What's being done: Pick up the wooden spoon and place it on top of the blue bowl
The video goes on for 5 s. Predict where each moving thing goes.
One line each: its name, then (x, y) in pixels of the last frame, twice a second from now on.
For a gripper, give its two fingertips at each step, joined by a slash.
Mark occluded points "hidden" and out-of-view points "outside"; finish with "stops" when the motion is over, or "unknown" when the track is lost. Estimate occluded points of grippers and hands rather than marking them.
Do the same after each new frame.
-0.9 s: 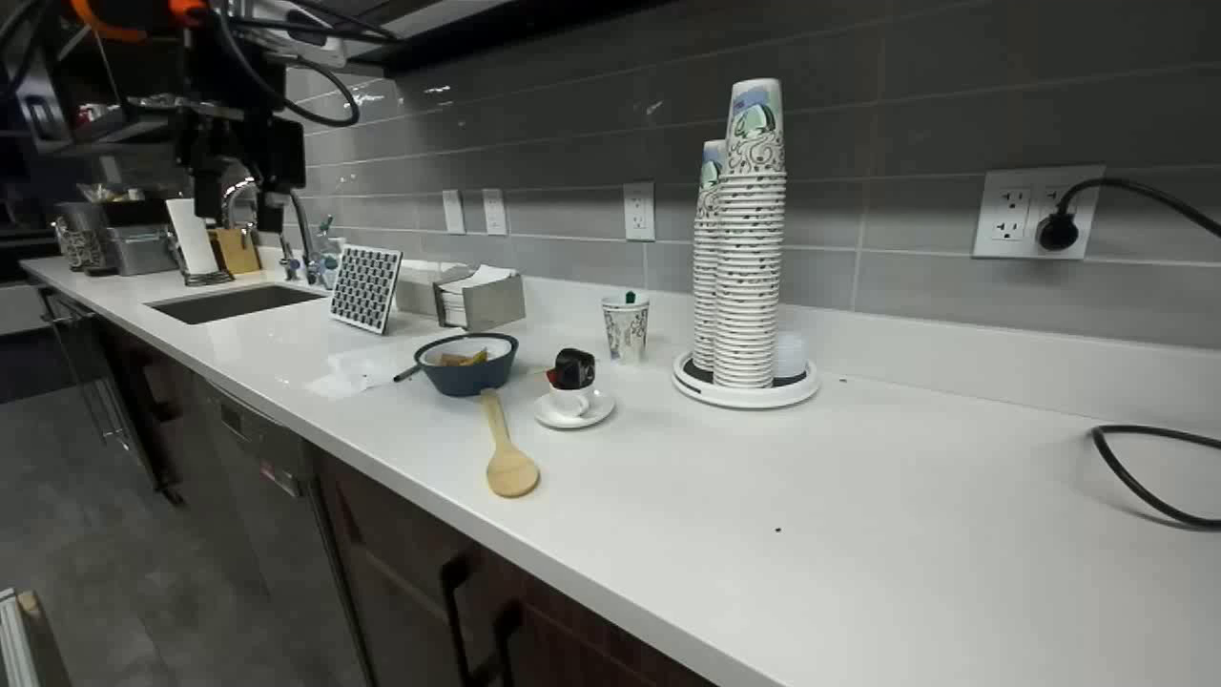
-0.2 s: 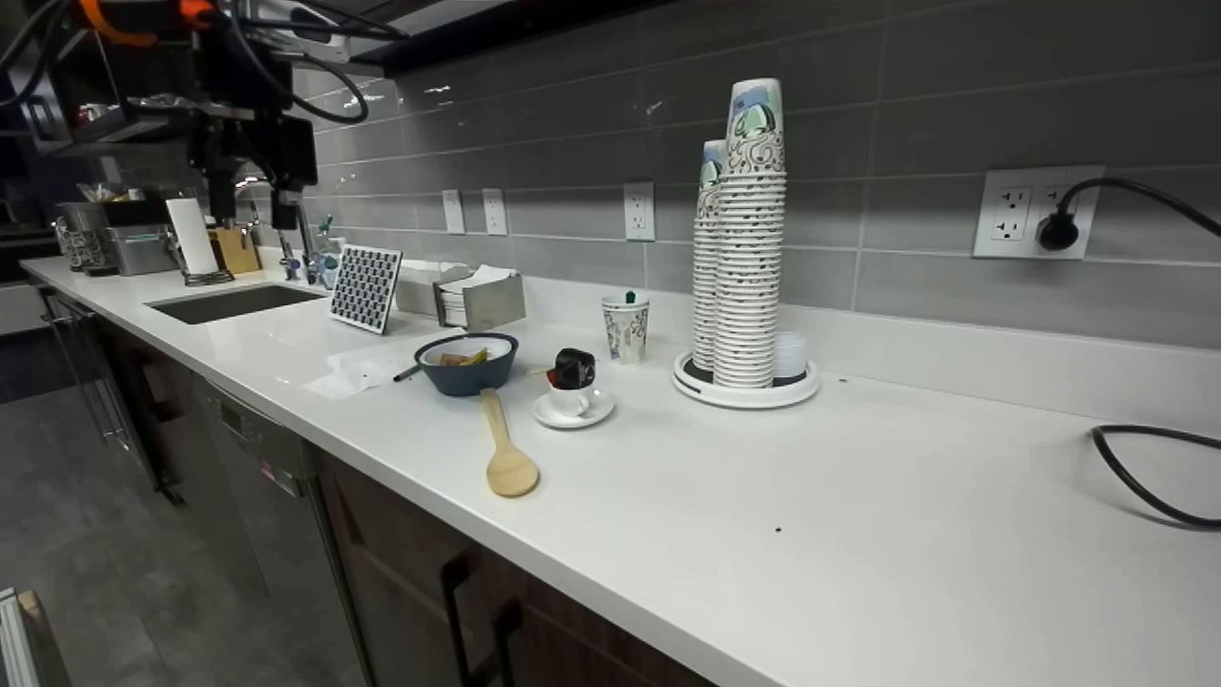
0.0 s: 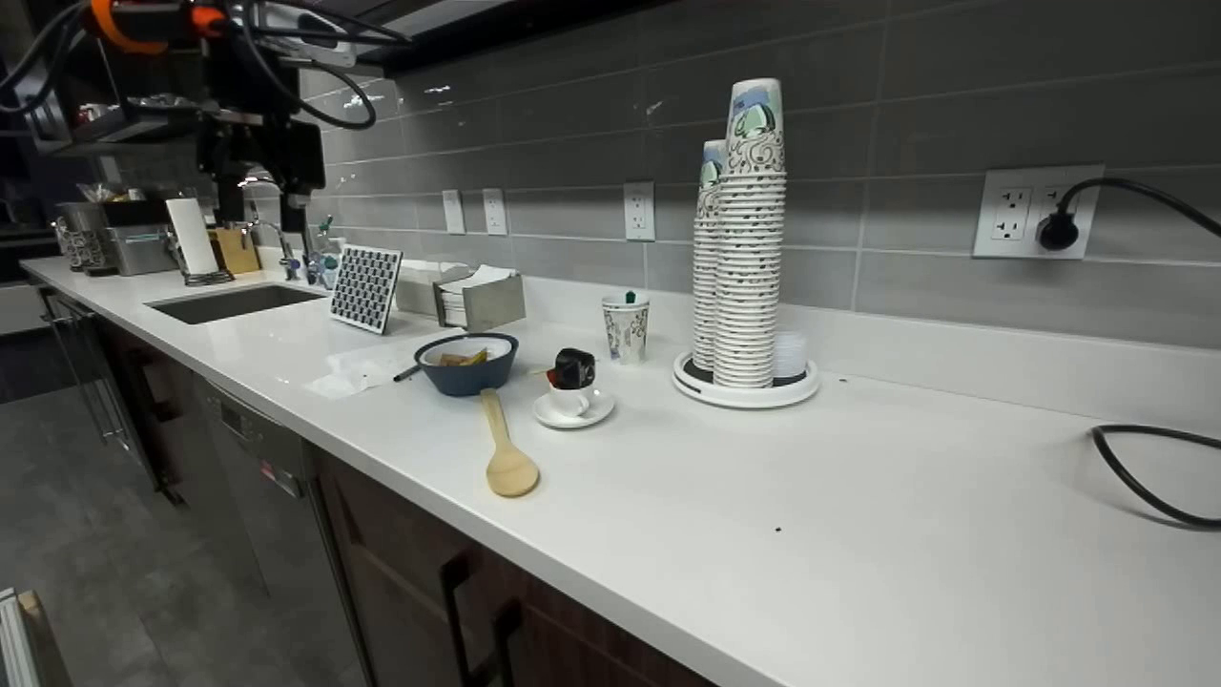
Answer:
gripper: (294, 231)/(238, 221) (296, 232)/(241, 222) (410, 242)/(349, 243) (441, 308)/(376, 313) (451, 310)/(387, 317) (477, 377)/(417, 383) (499, 402)/(440, 406) (526, 427)/(469, 435) (514, 431)/(487, 434) (492, 434)/(479, 434) (494, 413)/(492, 413)

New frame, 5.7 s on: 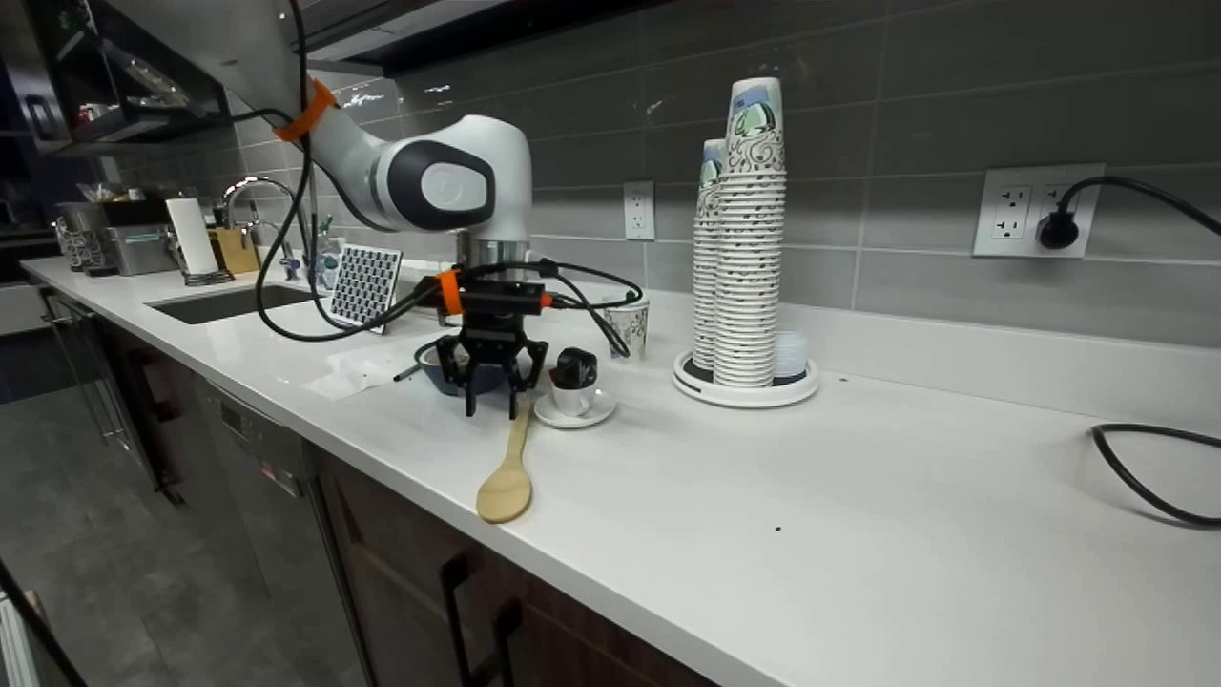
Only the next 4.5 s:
wooden spoon: (511, 468) (517, 468) (522, 468) (526, 467) (519, 461) (508, 425) (491, 353) (477, 307) (465, 313) (470, 335)
gripper: (513, 418)/(474, 416) (538, 416)/(475, 415) (546, 452)/(496, 449) (545, 452)/(524, 451) (528, 452)/(528, 452) (516, 415)/(516, 415) (480, 341)/(480, 341) (452, 292)/(452, 292) (432, 312)/(432, 312) (457, 335)/(456, 335)

